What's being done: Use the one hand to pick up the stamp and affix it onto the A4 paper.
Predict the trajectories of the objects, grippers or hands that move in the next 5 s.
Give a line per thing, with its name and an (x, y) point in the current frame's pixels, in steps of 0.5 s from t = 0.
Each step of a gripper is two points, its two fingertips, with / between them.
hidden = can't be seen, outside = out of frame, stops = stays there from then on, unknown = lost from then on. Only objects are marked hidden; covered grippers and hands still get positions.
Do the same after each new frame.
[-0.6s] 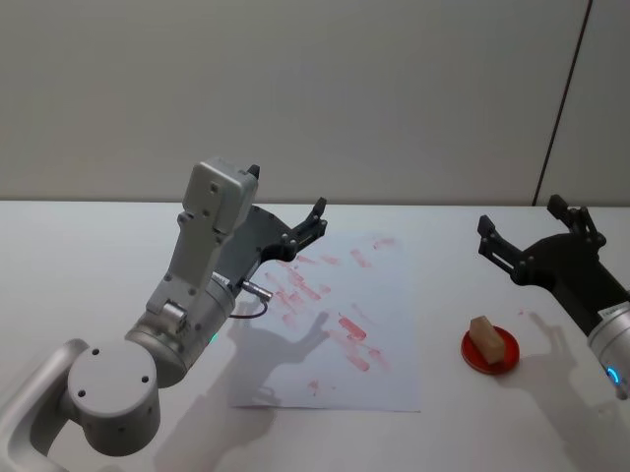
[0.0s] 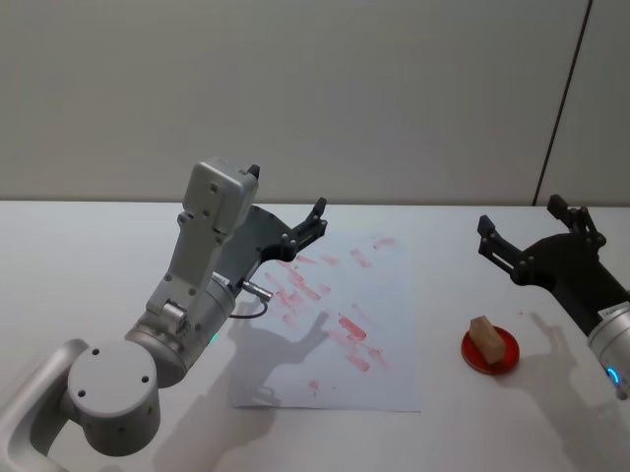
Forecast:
wooden block stamp: (487, 340) (487, 340) (487, 340) (487, 340) (487, 340) (487, 340) (487, 340) (487, 340) (486, 340) (479, 334) (450, 304)
robot's right gripper: (481, 226)/(547, 206) (481, 227)/(547, 206) (482, 227)/(548, 207) (491, 262)/(554, 240) (499, 319)/(560, 295) (478, 342)/(535, 316) (461, 349)/(515, 323) (453, 350)/(505, 325) (461, 344)/(490, 330) (469, 341)/(482, 335) (465, 318)/(478, 312)

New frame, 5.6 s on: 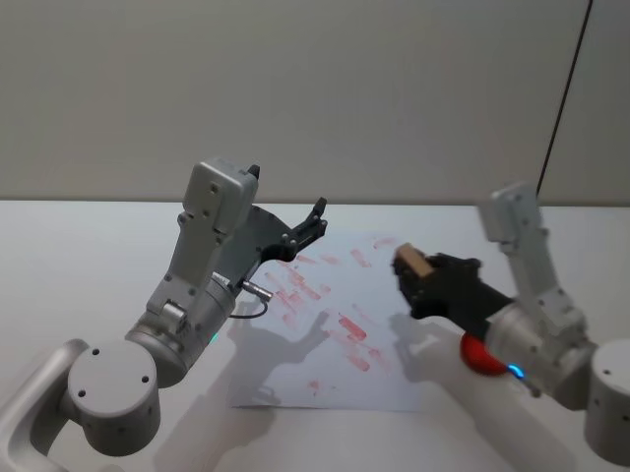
wooden block stamp: (414, 267) (375, 298) (345, 333) (344, 341) (342, 342) (360, 292) (404, 247) (471, 277) (495, 301) (498, 319) (497, 335)
robot's right gripper: (395, 268)/(407, 261) (341, 304)/(351, 296) (330, 338)/(341, 329) (331, 352)/(341, 343) (331, 354)/(341, 345) (322, 282)/(333, 275) (390, 245)/(402, 238) (459, 279)/(472, 274) (482, 299)/(495, 294) (482, 322)/(495, 316) (481, 332)/(500, 324)

